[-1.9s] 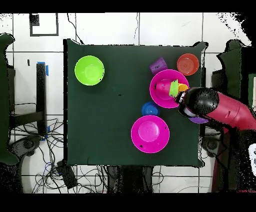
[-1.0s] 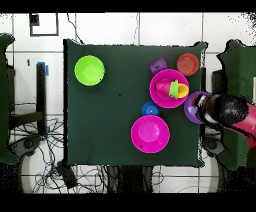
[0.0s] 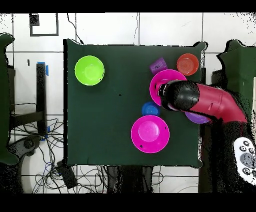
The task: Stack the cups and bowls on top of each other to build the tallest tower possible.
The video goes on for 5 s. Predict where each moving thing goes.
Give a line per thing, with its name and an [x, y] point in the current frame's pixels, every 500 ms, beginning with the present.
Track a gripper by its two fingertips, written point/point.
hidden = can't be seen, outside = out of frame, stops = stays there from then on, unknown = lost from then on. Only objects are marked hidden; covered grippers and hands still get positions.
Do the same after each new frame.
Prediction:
gripper: [172, 92]/[172, 92] [164, 91]/[172, 93] [158, 92]/[166, 94] [149, 94]/[157, 96] [152, 93]/[159, 95] [158, 92]/[161, 93] [158, 94]/[158, 94] [155, 92]/[162, 94] [153, 93]/[161, 95] [155, 89]/[162, 91] [153, 81]/[161, 84]

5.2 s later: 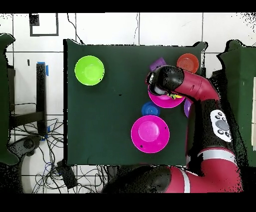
pink bowl: [167, 88] [167, 88] [167, 89] [167, 89] [168, 89] [171, 89] [168, 86] [160, 83] [157, 79] [153, 76] [146, 77]
yellow cup: [179, 91] [179, 91] [179, 91] hidden hidden hidden hidden hidden hidden [167, 75] [159, 75]
gripper: [152, 81]/[159, 84] [147, 81]/[154, 84] [146, 80]/[153, 83] [153, 79]/[154, 80] [154, 80]/[155, 80] [155, 85]/[155, 85] [148, 88]/[148, 88] [141, 83]/[141, 83] [140, 77]/[140, 77] [137, 74]/[137, 74] [127, 74]/[127, 74]

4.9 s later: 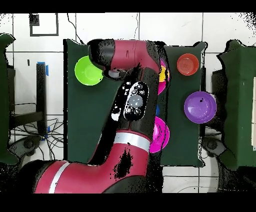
pink bowl: [148, 76] [129, 81] [106, 88] [119, 94] [138, 105] [149, 115] [144, 119] [148, 117] [154, 120] [153, 125] [156, 130]
green cup: hidden hidden hidden [126, 98] hidden [153, 114] [147, 114] hidden hidden hidden hidden
yellow cup: [161, 74] [143, 83] [120, 90] hidden hidden [156, 111] [149, 109] hidden hidden hidden hidden
blue cup: [151, 110] [151, 110] [151, 110] hidden hidden [165, 122] [165, 122] hidden hidden hidden [164, 122]
pink bowl: [150, 134] [150, 134] [150, 134] [150, 134] [154, 141] [156, 147] [157, 149] [158, 149] [158, 149] hidden [158, 149]
gripper: [128, 74]/[128, 74] [111, 77]/[111, 77] [87, 82]/[87, 82] [104, 81]/[104, 81] [137, 96]/[137, 96] [134, 121]/[134, 121] [122, 132]/[122, 132] [126, 123]/[126, 123] [137, 121]/[137, 121] [133, 136]/[133, 136] [136, 137]/[136, 137]

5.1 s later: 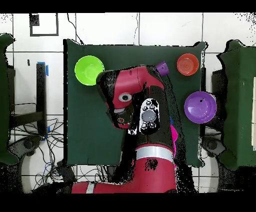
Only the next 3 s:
pink bowl: [157, 130] [165, 130] [168, 131] [173, 130] [172, 127] [165, 126] [163, 119]
pink cup: hidden hidden hidden [157, 92] [153, 105] [148, 102] [148, 102]
purple cup: [160, 69] [160, 69] [160, 69] [158, 64] [158, 64] [160, 69] [161, 72]
gripper: [137, 137]/[137, 137] [140, 134]/[140, 134] [141, 134]/[141, 134] [147, 133]/[147, 133] [147, 130]/[147, 130] [143, 130]/[145, 129] [140, 131]/[148, 127]

